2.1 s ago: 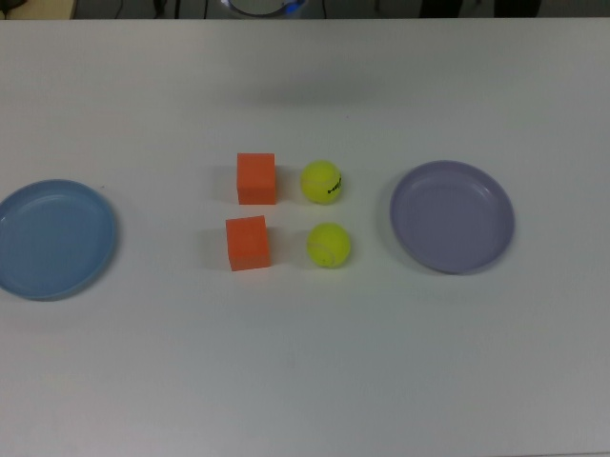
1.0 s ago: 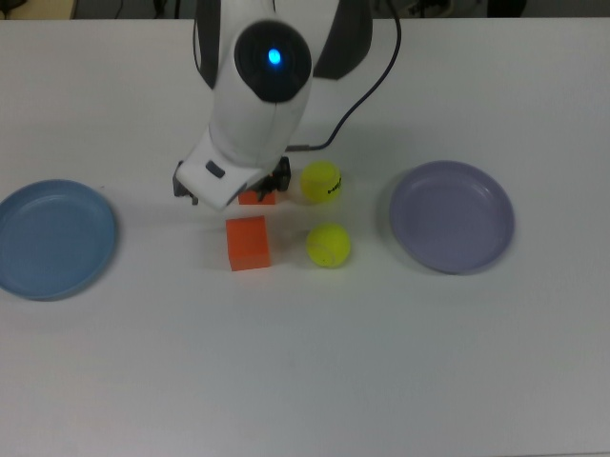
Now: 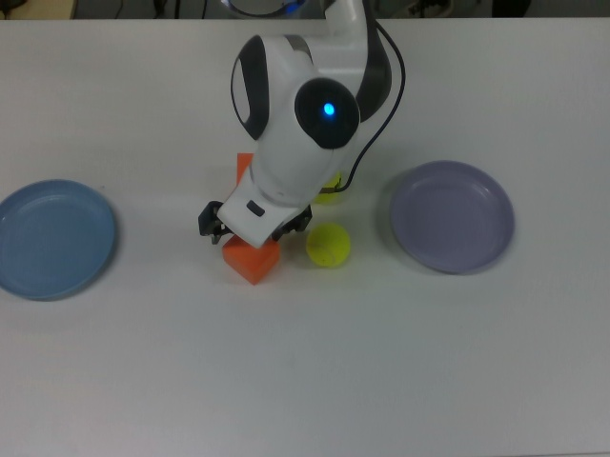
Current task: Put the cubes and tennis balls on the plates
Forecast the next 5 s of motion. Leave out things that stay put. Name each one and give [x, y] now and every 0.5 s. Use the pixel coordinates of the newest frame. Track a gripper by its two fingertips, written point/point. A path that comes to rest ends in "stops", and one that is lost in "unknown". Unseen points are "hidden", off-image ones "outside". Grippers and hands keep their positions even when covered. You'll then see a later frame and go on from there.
orange cube: [251, 255] [250, 258] [250, 258] [249, 254] [174, 246] [98, 242] [67, 245] stops
gripper: [214, 239]/[270, 237] [202, 233]/[260, 232] [213, 241]/[269, 237] [221, 266]/[265, 261] [185, 262]/[226, 263] [42, 228]/[83, 238] [35, 245]/[97, 258] [113, 190]/[177, 199] [201, 153]/[258, 152] [232, 164]/[283, 159] [227, 179]/[277, 173]

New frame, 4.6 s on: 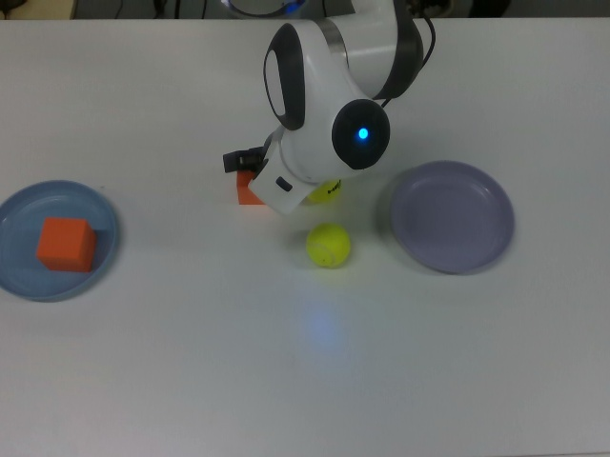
orange cube: [256, 179] [254, 180] [210, 189] [95, 177] [46, 187] [46, 199] stops
yellow tennis ball: [329, 245] [329, 245] [329, 245] [329, 245] [329, 245] [329, 245] [329, 245] [329, 245] [329, 245] [329, 245] [383, 236]
gripper: [235, 165]/[286, 160] [227, 181]/[271, 176] [188, 186]/[226, 188] [57, 154]/[97, 167] [19, 169]/[64, 188] [23, 166]/[85, 190] [215, 206]/[277, 210] [289, 234]/[344, 228] [303, 244]/[354, 235] [306, 247]/[343, 240] [346, 248]/[381, 239]

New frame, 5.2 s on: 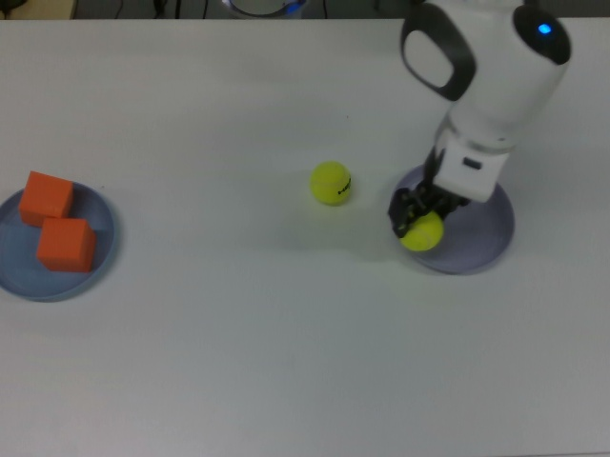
yellow tennis ball with black logo: [331, 183] [331, 183] [331, 183] [331, 183] [330, 185] [313, 195] [341, 193] [422, 168] [468, 196] [490, 211] [490, 212]
gripper: [397, 234]/[430, 223] [410, 224]/[457, 212] [340, 148]/[382, 138] [297, 154]/[338, 142] [300, 198]/[339, 184] [288, 213]/[319, 202] [316, 214]/[344, 205] [404, 187]/[432, 175] [405, 175]/[444, 162] [366, 85]/[428, 83] [216, 24]/[292, 42]

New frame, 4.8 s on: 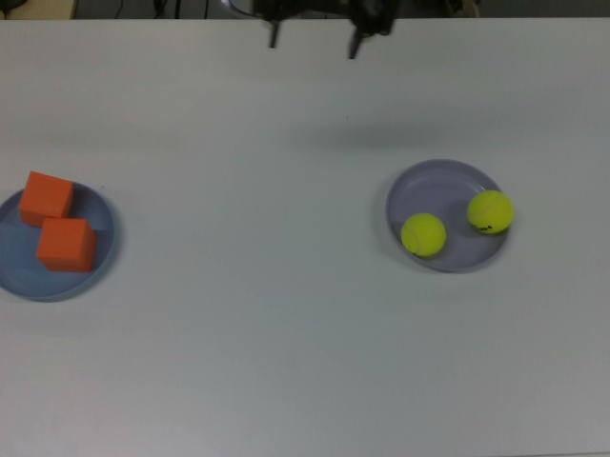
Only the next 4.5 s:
gripper: [266, 41]/[340, 53] outside/[240, 16] outside/[236, 5] outside/[254, 1] outside/[264, 4] outside/[261, 2] outside outside outside outside

